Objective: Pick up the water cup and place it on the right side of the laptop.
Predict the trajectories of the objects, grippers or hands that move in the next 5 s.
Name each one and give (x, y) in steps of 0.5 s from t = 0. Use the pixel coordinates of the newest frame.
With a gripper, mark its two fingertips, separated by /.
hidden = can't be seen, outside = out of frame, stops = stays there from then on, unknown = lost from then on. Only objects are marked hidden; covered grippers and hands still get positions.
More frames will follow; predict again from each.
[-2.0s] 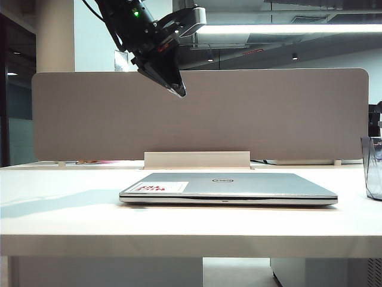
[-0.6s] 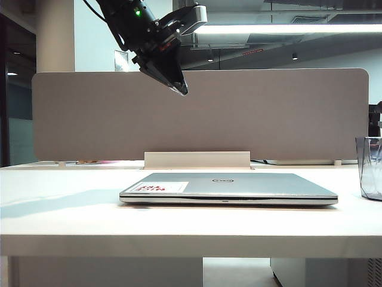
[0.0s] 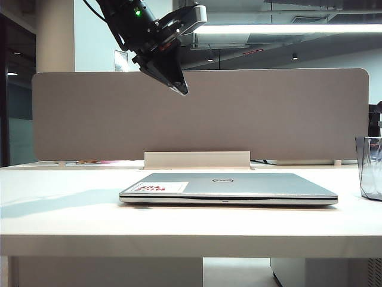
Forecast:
robot's left gripper: (187, 93)/(187, 93) (186, 94)/(187, 93) (185, 95)/(186, 95) (184, 96)/(184, 96) (184, 98)/(184, 98) (181, 79)/(181, 78) (168, 51)/(169, 51) (165, 47)/(165, 47) (162, 48)/(163, 48) (158, 40)/(159, 39) (142, 12)/(143, 12)

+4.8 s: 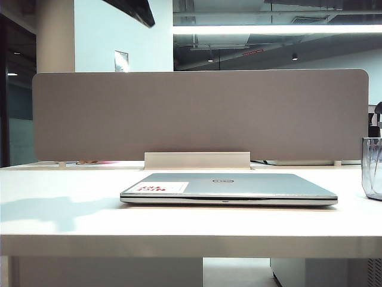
robot's left gripper: (154, 24)/(154, 24) (135, 11)/(135, 11) outside outside outside outside outside outside outside outside outside

